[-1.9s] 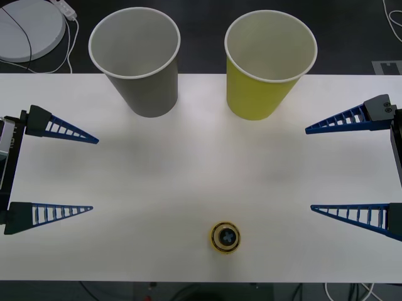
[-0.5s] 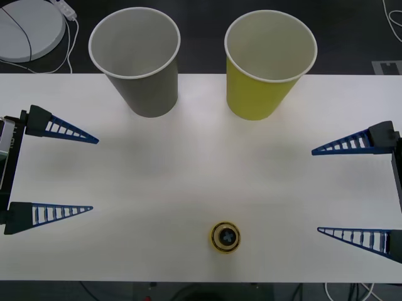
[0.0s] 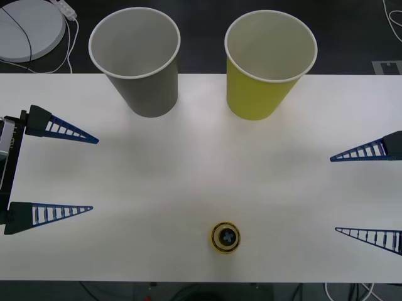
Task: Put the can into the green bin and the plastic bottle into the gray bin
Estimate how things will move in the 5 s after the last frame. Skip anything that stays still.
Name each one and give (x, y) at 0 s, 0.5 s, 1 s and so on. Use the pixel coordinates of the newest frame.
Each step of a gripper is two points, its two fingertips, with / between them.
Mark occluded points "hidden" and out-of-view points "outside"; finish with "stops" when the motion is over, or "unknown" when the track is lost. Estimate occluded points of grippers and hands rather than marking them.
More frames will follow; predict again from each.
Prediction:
robot's right gripper: (339, 227)/(333, 162) (362, 240)/(353, 179) (365, 261)/(355, 199) (352, 277)/(344, 216) (325, 271)/(323, 216) (296, 266)/(298, 214) (275, 265)/(277, 214) (253, 263)/(254, 212) (237, 265)/(237, 213) (224, 265)/(224, 213) (218, 264)/(218, 212)

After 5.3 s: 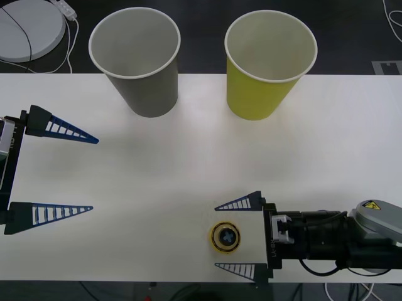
yellow-labeled plastic bottle with black cap: (225, 238) (225, 238) (226, 237) (229, 232) (234, 225) (238, 217) (242, 210) (246, 203) (244, 191) (240, 179) (236, 167)
robot's right gripper: (216, 264)/(215, 212) (216, 262)/(215, 215) (215, 243)/(215, 233) (217, 241)/(216, 231) (221, 230)/(222, 220) (228, 218)/(230, 208) (237, 212)/(239, 202) (235, 202)/(239, 192) (230, 181)/(236, 172) (232, 164)/(238, 156) (221, 157)/(228, 150)

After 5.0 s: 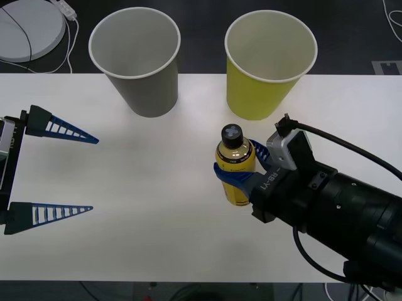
yellow-labeled plastic bottle with black cap: (236, 167) (220, 154) (207, 135) (204, 116) (197, 93) (189, 72) (179, 57) (169, 41) (159, 20) (150, 7) (141, 2)
robot's right gripper: (221, 157)/(228, 150) (205, 144)/(213, 137) (191, 124)/(199, 117) (188, 101)/(197, 96) (180, 76)/(189, 71) (171, 53)/(181, 50) (162, 31)/(173, 28) (149, 19)/(160, 17) outside outside outside

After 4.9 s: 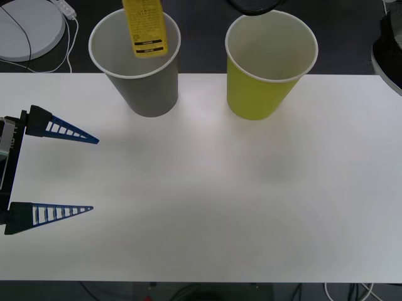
yellow-labeled plastic bottle with black cap: (143, 2) (138, 2) (134, 2) (134, 14) (143, 51) (138, 60) (141, 60) (149, 61) stops
robot's right gripper: outside outside outside outside outside outside (105, 3)/outside (125, 30)/(180, 17) (147, 59)/(198, 40) (156, 88)/(203, 61) (158, 104)/(201, 73)

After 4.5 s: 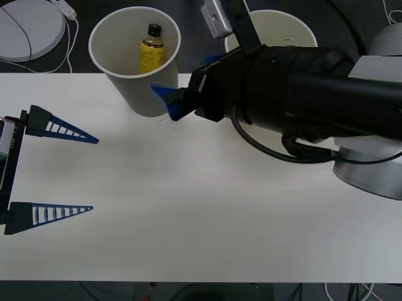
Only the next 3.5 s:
robot's right gripper: (156, 90)/(203, 62) (157, 104)/(201, 73) (167, 110)/(201, 71) (202, 144)/(217, 91) (245, 179)/(242, 121) (277, 198)/(263, 139) (303, 216)/(288, 153) (314, 231)/(302, 164)

